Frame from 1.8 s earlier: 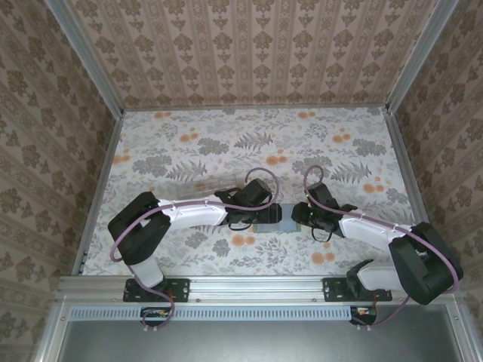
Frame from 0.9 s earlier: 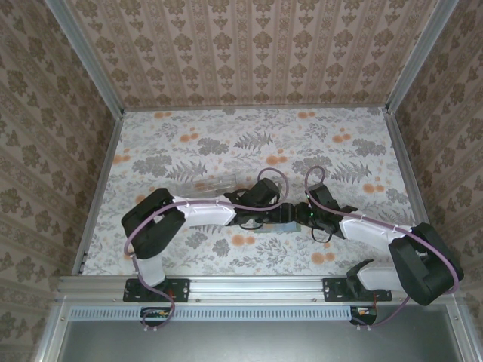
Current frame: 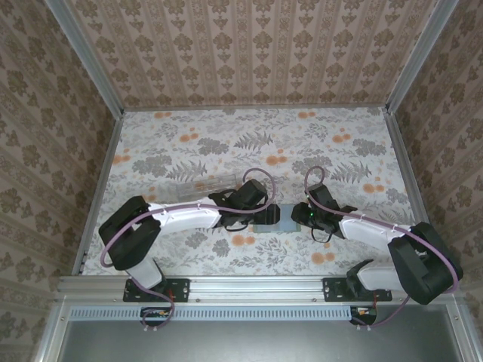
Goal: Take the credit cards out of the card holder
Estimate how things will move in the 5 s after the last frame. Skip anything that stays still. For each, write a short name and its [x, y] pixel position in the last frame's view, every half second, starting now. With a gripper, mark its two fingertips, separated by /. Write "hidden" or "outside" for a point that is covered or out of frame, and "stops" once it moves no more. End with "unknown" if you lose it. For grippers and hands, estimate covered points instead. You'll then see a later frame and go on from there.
robot's left gripper: [256, 215]/[275, 216] [256, 220]/[275, 220] [261, 220]/[279, 220] [263, 219]/[285, 218] [264, 219]/[286, 218] [266, 214]/[287, 214] [246, 205]/[265, 204] [241, 209]/[257, 208] [263, 213]/[265, 213] [264, 218]/[265, 218] [265, 219]/[266, 219]
robot's right gripper: [294, 215]/[301, 217] [294, 215]/[301, 217] [293, 214]/[300, 217] [293, 214]/[300, 216] [294, 214]/[304, 218] [301, 210]/[313, 214] [282, 207]/[289, 208] [276, 212]/[280, 212] [287, 216]/[289, 216] [278, 216]/[281, 216] [279, 216]/[283, 217]

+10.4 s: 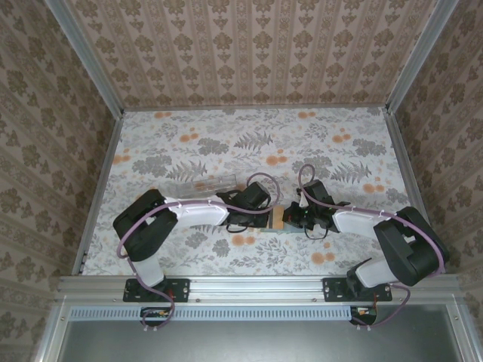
robot's left gripper: [263, 221]/[263, 221] [267, 217]/[267, 217] [266, 218]/[266, 218] [266, 218]/[266, 218] [266, 218]/[266, 218] [266, 218]/[266, 218] [266, 218]/[266, 218] [264, 217]/[264, 217] [260, 212]/[261, 212] [266, 218]/[266, 218] [267, 219]/[267, 219]
robot's right gripper: [283, 219]/[284, 219] [283, 219]/[283, 219] [283, 219]/[284, 220] [284, 219]/[285, 219] [287, 218]/[288, 218] [291, 219]/[291, 219] [294, 219]/[294, 219] [286, 218]/[286, 219] [285, 216]/[287, 217] [281, 211]/[284, 213] [280, 217]/[283, 219]

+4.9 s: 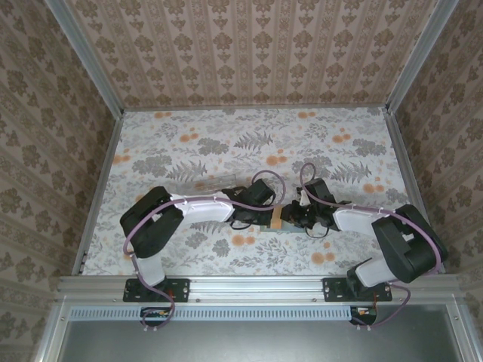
gold card with black stripe: [275, 216] [275, 216] [281, 216] [268, 213] [249, 210] [229, 207] hidden hidden hidden hidden hidden
robot's left gripper: [266, 219]/[266, 219] [266, 219]/[267, 219] [267, 219]/[267, 219] [267, 219]/[267, 219] [259, 202]/[269, 204] [187, 193]/[213, 190] [161, 203]/[187, 198] stops
robot's right gripper: [280, 217]/[283, 219] [281, 219]/[281, 219] [289, 216]/[289, 217] [300, 213]/[301, 213] [304, 203]/[304, 203] [258, 195]/[258, 194] [235, 207]/[235, 207] [231, 212]/[230, 212] [228, 208]/[228, 207] [228, 208]/[227, 204] [226, 204]/[225, 197]

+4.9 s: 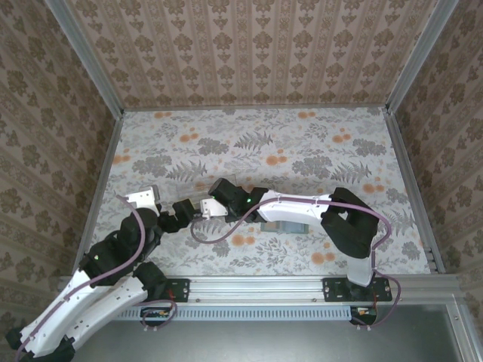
robot's left gripper: [161, 205]/[187, 200] [181, 201]/[207, 198] [229, 205]/[248, 206] [251, 211]/[267, 211] [262, 216]/[274, 216] [265, 218]/[276, 218] [266, 217]/[277, 217] [268, 217]/[279, 218] [270, 219]/[281, 220] [276, 219]/[289, 220] [277, 219]/[294, 220]
robot's right gripper: [226, 205]/[226, 198] [242, 193]/[245, 187] [287, 205]/[291, 204] [299, 213]/[303, 214] [300, 215]/[304, 216] [304, 220]/[308, 221] stops

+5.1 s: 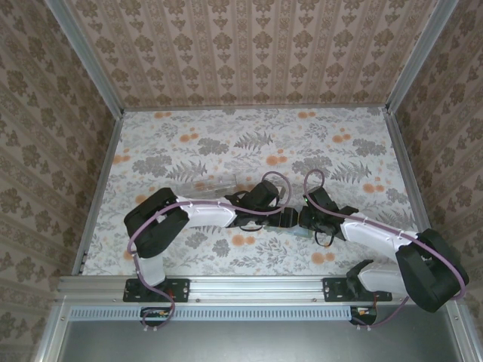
robot's left gripper: [277, 219]/[295, 221] [275, 216]/[294, 217] [279, 217]/[296, 219] [278, 216]/[296, 219] [269, 214]/[288, 216] [272, 218]/[290, 220] [277, 220]/[295, 223] [281, 220]/[303, 224] [290, 219]/[309, 223] [302, 219]/[320, 224] [276, 209]/[282, 210]
robot's right gripper: [302, 219]/[307, 220] [308, 220]/[314, 222] [309, 225]/[315, 227] [309, 225]/[315, 227] [309, 225]/[316, 227] [309, 225]/[316, 227] [309, 225]/[316, 227] [309, 225]/[316, 227] [315, 225]/[322, 228] [325, 227]/[332, 230] [308, 220]/[312, 222]

